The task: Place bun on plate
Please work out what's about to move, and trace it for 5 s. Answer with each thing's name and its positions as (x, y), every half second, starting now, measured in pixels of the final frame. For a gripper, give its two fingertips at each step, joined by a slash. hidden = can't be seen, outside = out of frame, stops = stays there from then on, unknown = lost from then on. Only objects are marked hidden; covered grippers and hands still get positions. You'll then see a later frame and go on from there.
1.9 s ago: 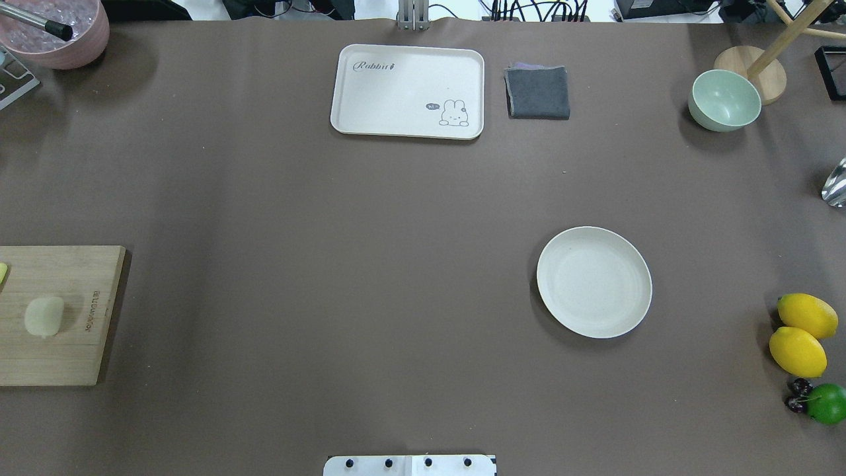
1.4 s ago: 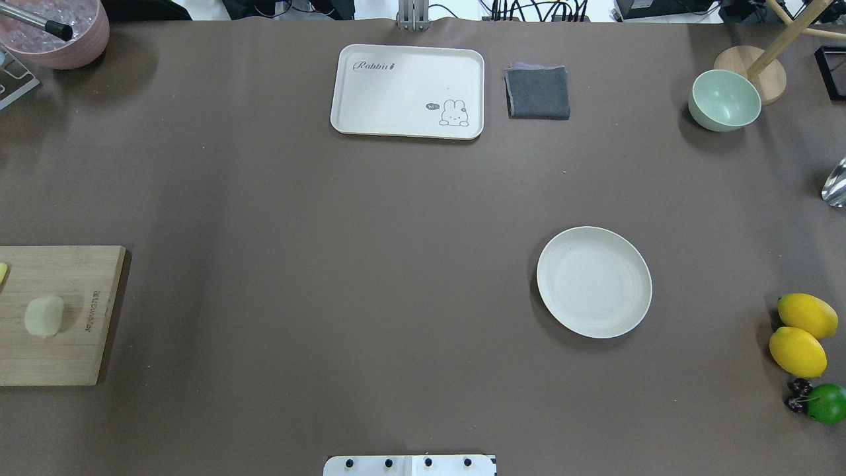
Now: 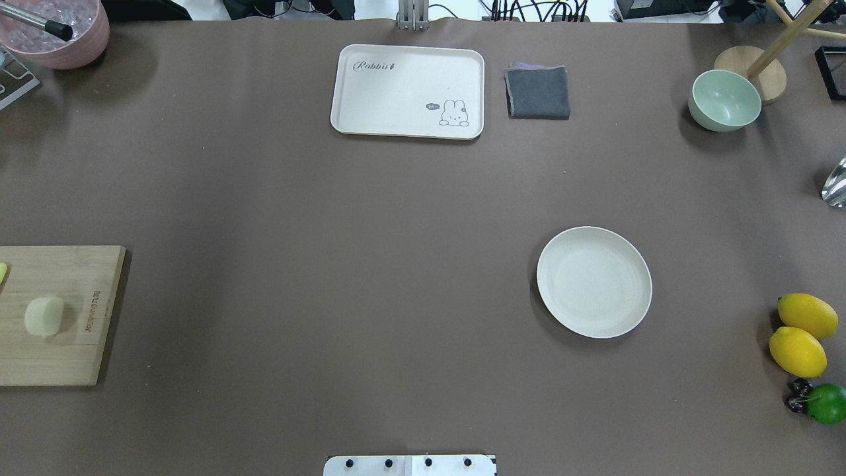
round white plate: (594, 282) (594, 282) (594, 282) (594, 282) (575, 279) (536, 274) (497, 268) (412, 276) (374, 280) stops
robot's left gripper: outside outside outside outside outside outside outside outside outside outside outside/(20, 250)
robot's right gripper: outside (811, 192)/outside (690, 234)/(734, 243) (630, 268)/(666, 276) (622, 290)/(638, 294) (616, 293)/(618, 294) (549, 280)/(551, 281) (454, 291)/(456, 292) (413, 288)/(421, 291) (432, 247)/(479, 265) (527, 193)/(581, 209)

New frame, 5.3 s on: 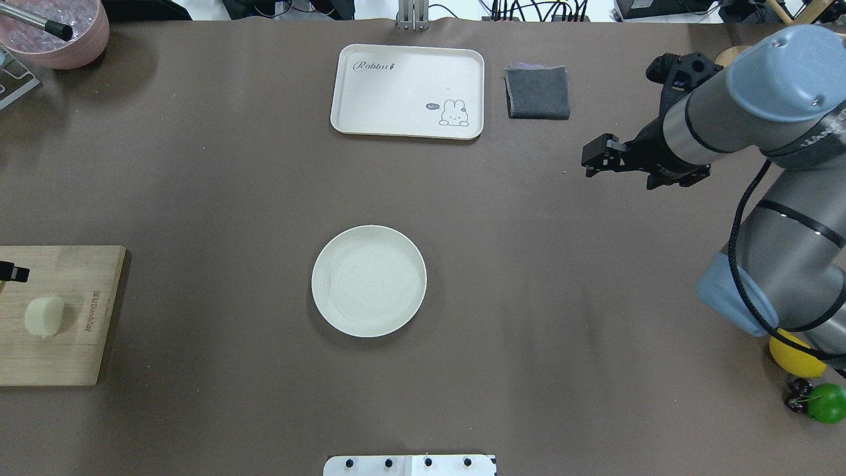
pale steamed bun: (44, 316) (44, 316) (44, 316) (46, 317) (107, 289) (197, 261) (277, 258) (320, 272) (364, 286) (381, 291) (381, 291)
robot's left gripper: outside/(32, 277) (18, 299)/(62, 300) (39, 309)/(73, 312) (56, 310)/(74, 312) (101, 292)/(114, 294) (203, 251)/(217, 250) (333, 265)/(348, 263) (376, 286)/(393, 284) (371, 285)/(404, 281) (312, 247)/(361, 240) (133, 172)/(190, 180)
robot's right gripper: (585, 172)/(641, 184) (710, 151)/(768, 152) (831, 166)/outside outside outside outside outside outside outside outside outside

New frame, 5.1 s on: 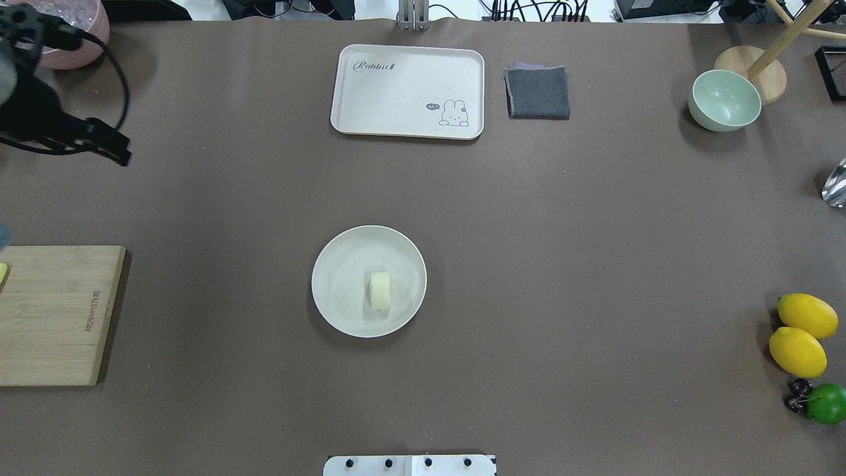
robot's left gripper: (69, 148)/(127, 160) outside outside outside outside outside stops

